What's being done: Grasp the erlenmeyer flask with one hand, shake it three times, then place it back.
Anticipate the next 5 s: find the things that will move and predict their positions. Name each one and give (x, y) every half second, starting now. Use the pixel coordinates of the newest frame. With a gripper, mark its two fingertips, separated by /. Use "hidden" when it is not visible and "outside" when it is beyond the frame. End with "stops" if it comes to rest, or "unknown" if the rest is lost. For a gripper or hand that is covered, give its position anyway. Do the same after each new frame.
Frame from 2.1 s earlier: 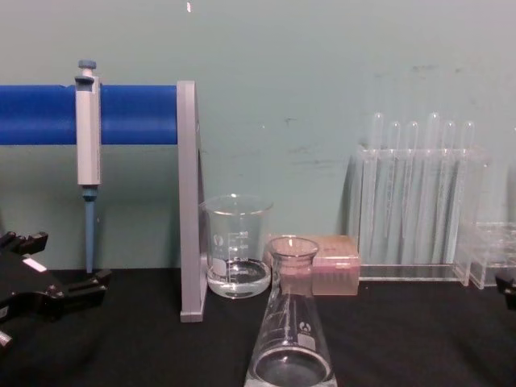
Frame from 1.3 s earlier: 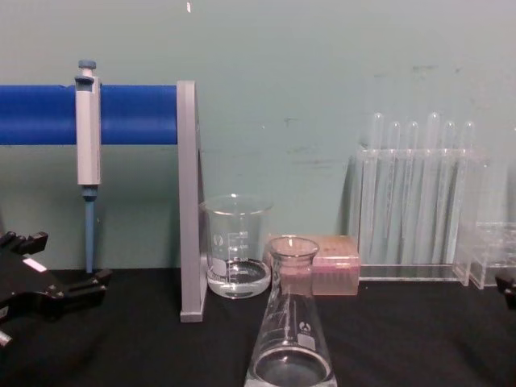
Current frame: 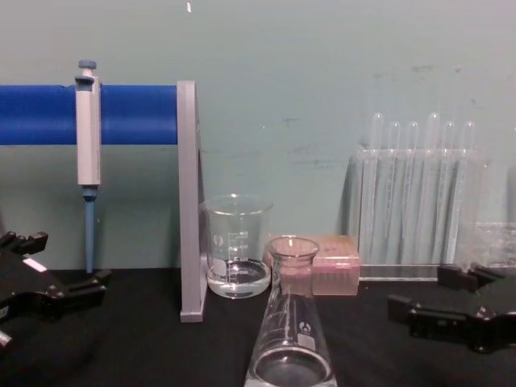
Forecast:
robot's right gripper: (393, 304)/(442, 273) (360, 318)/(408, 282) (315, 320)/(363, 281) (285, 302)/(334, 264) (264, 295)/(314, 256) (253, 292)/(304, 255) (251, 288)/(302, 252) (248, 289)/(300, 255) (248, 290)/(300, 256) (252, 286)/(295, 259) (262, 279)/(286, 264)

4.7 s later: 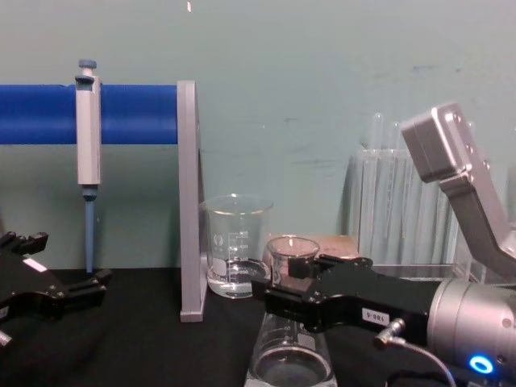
glass erlenmeyer flask: (291, 324) (292, 323) (298, 308) (314, 246) (325, 223) (334, 203) (330, 206) (308, 216) (265, 243) (235, 269) (243, 263)
robot's right gripper: (256, 283)/(290, 261) (262, 279)/(286, 264) (268, 260)/(293, 246) (288, 188)/(314, 177) (302, 152)/(328, 142) (309, 144)/(335, 135) (306, 145)/(333, 136) (286, 151)/(313, 142) (229, 172)/(256, 158) (187, 197)/(213, 177) (193, 196)/(219, 177)

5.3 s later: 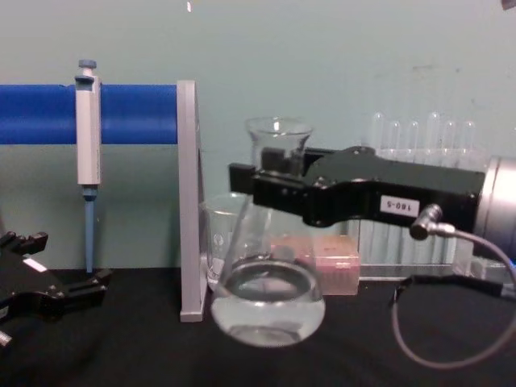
glass erlenmeyer flask: (270, 237) (327, 216) (385, 195) (360, 209) (336, 223) (302, 242) (261, 264) (242, 276) (256, 260) (319, 215) (376, 186)
robot's right gripper: (237, 171)/(263, 157) (315, 145)/(340, 135) (364, 142)/(389, 134) (387, 142)/(413, 135) (340, 155)/(365, 146) (272, 178)/(297, 166) (222, 196)/(246, 178) (193, 212)/(217, 189) (217, 193)/(240, 173) (288, 150)/(311, 137) (360, 129)/(385, 121)

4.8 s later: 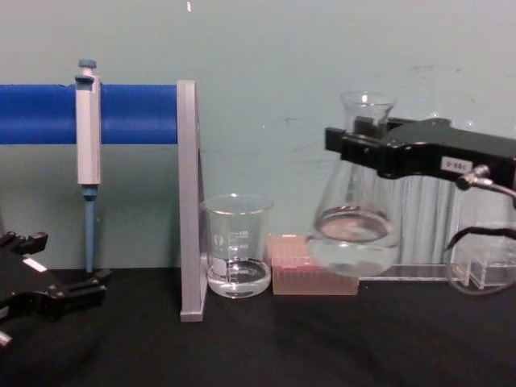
glass erlenmeyer flask: (356, 189) (406, 183) (409, 185) (364, 197) (331, 206) (307, 225) (292, 248) (288, 275) (288, 296) (287, 309) (284, 318)
robot's right gripper: (333, 133)/(357, 124) (386, 131)/(411, 123) (389, 133)/(414, 125) (340, 141)/(365, 131) (304, 148)/(328, 138) (276, 160)/(300, 148) (263, 189)/(286, 177) (260, 216)/(283, 204) (260, 240)/(282, 227) (257, 256)/(279, 243) (252, 269)/(274, 256)

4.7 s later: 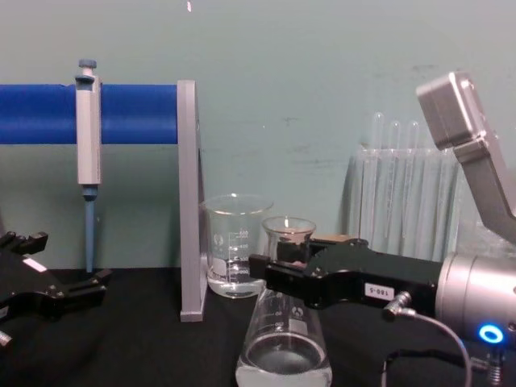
glass erlenmeyer flask: (285, 314) (283, 322) (281, 330) stops
robot's right gripper: (255, 259)/(277, 246) (250, 273)/(272, 259) (249, 280)/(271, 266) (249, 282)/(271, 268) (250, 282)/(272, 268) (240, 290)/(281, 264) (237, 293)/(285, 261) (266, 297)/(310, 262) (327, 299)/(365, 260) (382, 221)/(431, 200) (383, 218)/(441, 208)

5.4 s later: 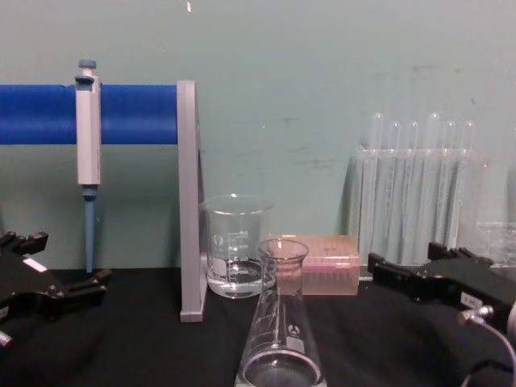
robot's right gripper: (373, 259)/(431, 247) (371, 278)/(429, 265) stops

